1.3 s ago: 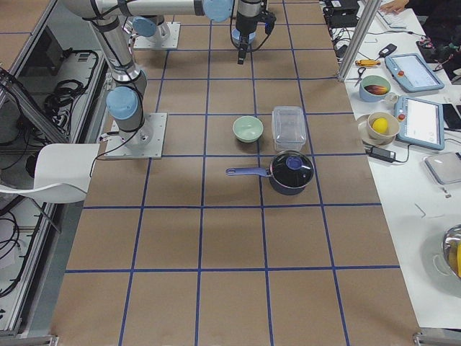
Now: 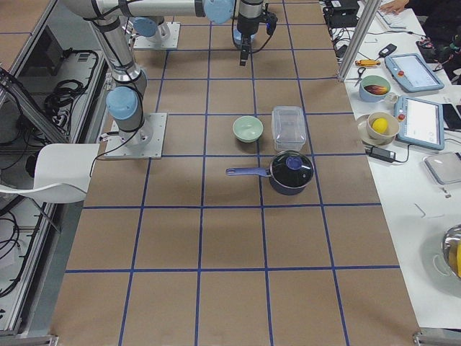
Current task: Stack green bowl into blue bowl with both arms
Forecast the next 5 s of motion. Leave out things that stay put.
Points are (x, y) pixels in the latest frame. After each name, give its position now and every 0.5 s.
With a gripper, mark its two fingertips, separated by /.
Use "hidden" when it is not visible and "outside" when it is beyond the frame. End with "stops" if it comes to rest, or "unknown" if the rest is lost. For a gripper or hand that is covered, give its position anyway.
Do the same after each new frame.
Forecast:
green bowl: (248, 129) (248, 129) (248, 129) (248, 129) (248, 129) (249, 128) (251, 126) (251, 107) (251, 85) (251, 64) (251, 69)
blue bowl: (243, 35) hidden hidden (245, 38) (253, 50) (255, 60) (252, 70) (251, 72) stops
left gripper: (242, 66)/(244, 61) (251, 104)/(253, 99) (253, 128)/(256, 123) (250, 140)/(253, 135) (250, 143)/(252, 138) (250, 143)/(252, 138) (252, 140)/(253, 136) (253, 120)/(254, 116) (254, 96)/(255, 93) (254, 73)/(256, 70) (255, 77)/(257, 74)
right gripper: outside (247, 35)/(248, 31) (247, 39)/(248, 35) (248, 45)/(249, 42) (254, 57)/(254, 54) (259, 62)/(259, 59) (262, 63)/(262, 58) outside outside outside outside

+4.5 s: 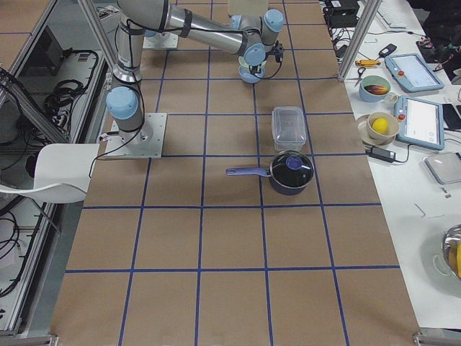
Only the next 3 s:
left gripper: (254, 73)/(256, 70) (255, 77)/(257, 74) (257, 79)/(259, 75) (259, 79)/(261, 74) (247, 72)/(249, 67) (240, 67)/(242, 62) (239, 65)/(241, 61)

